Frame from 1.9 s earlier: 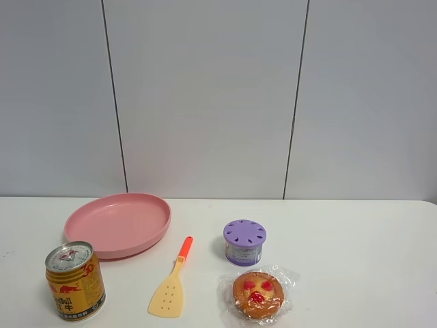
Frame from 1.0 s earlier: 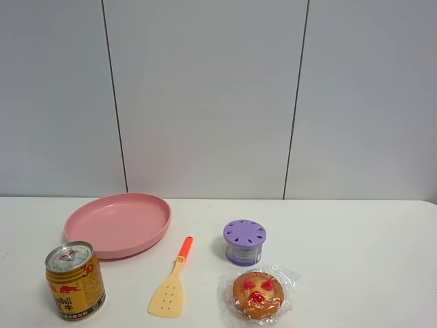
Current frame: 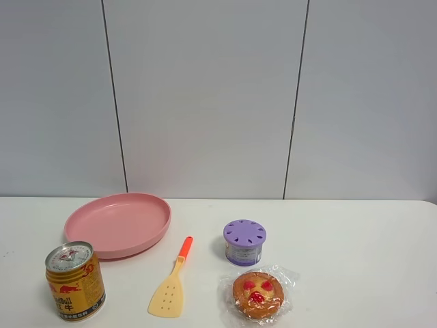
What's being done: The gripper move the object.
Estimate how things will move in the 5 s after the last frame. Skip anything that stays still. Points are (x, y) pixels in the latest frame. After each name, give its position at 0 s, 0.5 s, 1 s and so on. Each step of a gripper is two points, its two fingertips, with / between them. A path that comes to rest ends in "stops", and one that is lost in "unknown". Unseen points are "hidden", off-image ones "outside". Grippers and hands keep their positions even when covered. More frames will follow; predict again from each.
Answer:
black robot gripper: outside outside outside (425, 95)/(434, 95) (306, 115)/(355, 109) (278, 145)/(327, 136) (250, 176)/(299, 162) (228, 204)/(276, 188) (225, 219)/(270, 204) (222, 231)/(266, 219) (224, 236)/(267, 225)

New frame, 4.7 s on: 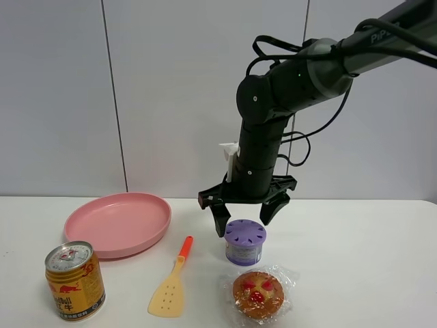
purple air freshener can: (244, 243) (244, 243) (244, 243) (244, 243) (244, 243) (247, 243) (252, 229) (267, 213) (296, 218) (333, 238) (360, 253)
black robot gripper: (221, 236)/(265, 225) (226, 236)/(269, 225) (222, 243)/(265, 233) (222, 250)/(264, 240) (223, 250)/(263, 240) (226, 251)/(266, 240) (230, 236)/(271, 226) (244, 220)/(287, 208) (270, 227)/(316, 211) (305, 247)/(355, 231) (330, 261)/(384, 249)

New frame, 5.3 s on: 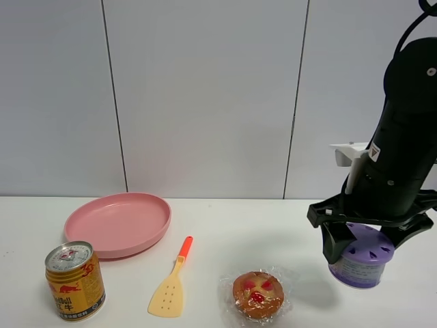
purple air freshener can: (361, 255) (341, 269) (333, 282) (333, 289) stops
black robot gripper: (331, 262)/(385, 250) (312, 275)/(362, 264) (307, 286)/(355, 277) (306, 294)/(355, 285) (306, 296)/(356, 287) (307, 299)/(360, 290) (308, 305)/(369, 296) (309, 275)/(373, 270) (320, 212)/(388, 216) (361, 134)/(418, 148) (396, 96)/(436, 113)

